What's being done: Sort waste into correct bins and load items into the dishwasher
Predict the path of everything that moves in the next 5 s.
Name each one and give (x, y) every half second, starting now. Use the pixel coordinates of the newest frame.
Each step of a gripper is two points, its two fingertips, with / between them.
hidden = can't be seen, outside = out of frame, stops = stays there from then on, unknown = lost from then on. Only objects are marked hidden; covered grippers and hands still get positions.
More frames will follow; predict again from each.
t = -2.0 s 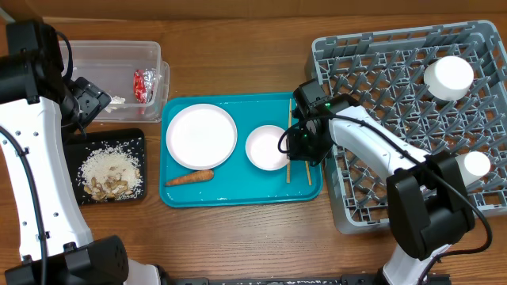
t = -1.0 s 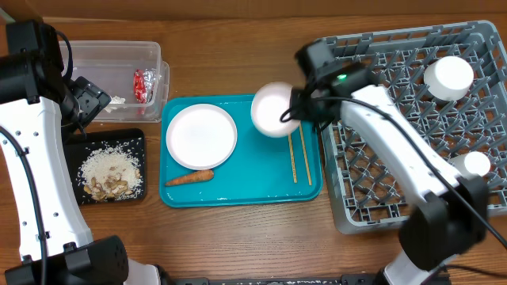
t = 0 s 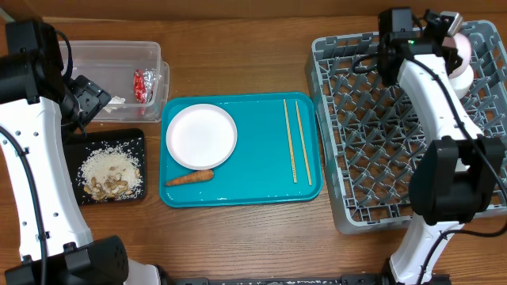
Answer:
small pink bowl: (455, 55) (431, 63) (389, 51) (393, 71) (396, 76) stops
pink plate: (201, 136) (201, 136) (201, 136) (201, 136) (207, 135) (233, 129) (285, 103) (342, 72) (370, 57) (351, 63) (362, 66)
robot's right gripper: (459, 66)/(459, 66) (434, 80)/(434, 80) (368, 99)/(398, 99) (250, 84)/(277, 79) (231, 137)/(249, 133) (262, 131)/(262, 131) (317, 83)/(317, 83) (411, 51)/(411, 51) (385, 83)/(385, 83) (331, 95)/(364, 98) (276, 114)/(305, 110)

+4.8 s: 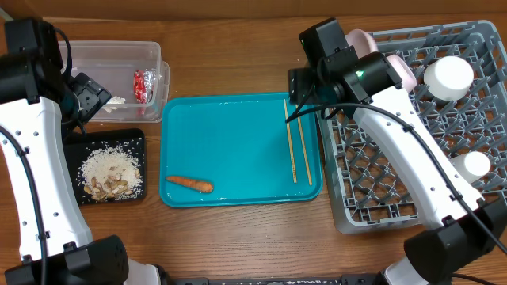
wooden chopstick: (290, 141) (290, 141) (293, 124) (296, 107) (299, 90) (333, 134) (338, 146) (333, 147) hidden hidden hidden
robot's left gripper: (63, 143)/(97, 106) (63, 142)/(97, 106) (63, 142)/(97, 106) (64, 142)/(98, 105) (70, 130)/(108, 98) (84, 118)/(124, 92) stops
robot's right gripper: (297, 88)/(329, 86) (272, 145)/(299, 141) (279, 157)/(296, 155) (286, 156)/(287, 156) (303, 112)/(303, 112) (343, 152)/(344, 152) (337, 158)/(354, 157) (305, 116)/(330, 114) (292, 144)/(314, 141) (294, 154)/(310, 151) (298, 157)/(298, 157)

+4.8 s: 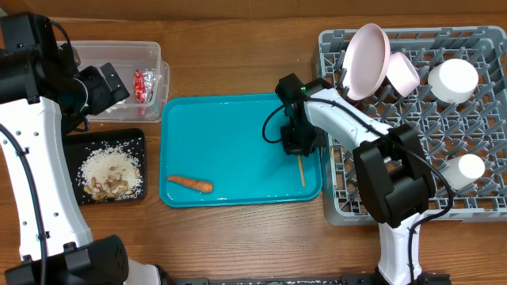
carrot: (191, 184) (191, 184) (191, 184) (191, 184) (191, 184) (191, 184) (191, 184) (191, 184) (174, 150) (96, 158) (82, 171)
robot's left gripper: (85, 118)/(125, 92) (85, 118)/(125, 92) (91, 117)/(131, 92) (118, 115)/(158, 92) (171, 157)/(206, 131) (184, 188)/(208, 159) (188, 196)/(207, 172) (196, 184)/(200, 180) (176, 151)/(180, 146) (96, 161)/(99, 156) (67, 184)/(70, 179)
robot's right gripper: (299, 154)/(300, 154) (304, 141)/(304, 141) (341, 136)/(341, 136) (335, 145)/(351, 143) (374, 76)/(406, 80) (400, 79)/(432, 88) (399, 79)/(430, 88) (399, 79)/(430, 88) (399, 79)/(430, 89) (398, 80)/(430, 89) (398, 86)/(429, 95)

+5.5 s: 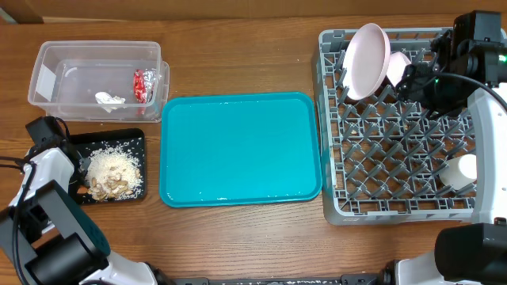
robot's left gripper: (67, 188)/(70, 183) (62, 203)/(79, 179) (64, 141)/(91, 112) (140, 180)/(179, 164) (134, 183)/(176, 174) (122, 203)/(170, 198) (127, 215)/(174, 210) stops
robot's right gripper: (397, 93)/(428, 103) (396, 95)/(428, 104) (391, 84)/(430, 96) (374, 113)/(413, 125) (374, 145)/(414, 151) (380, 167)/(424, 170) (380, 160)/(424, 162) (357, 162)/(399, 150) (358, 164)/(400, 156) stops

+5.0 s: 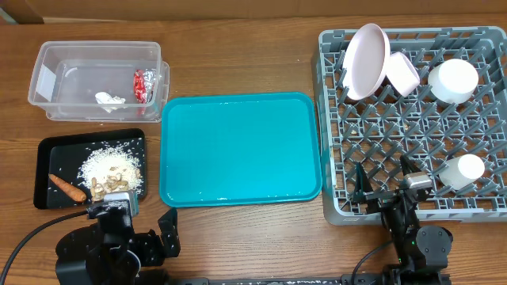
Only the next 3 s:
robot's left gripper: (127, 215)/(174, 210) (126, 193)/(172, 189) (130, 167)/(172, 165) stops

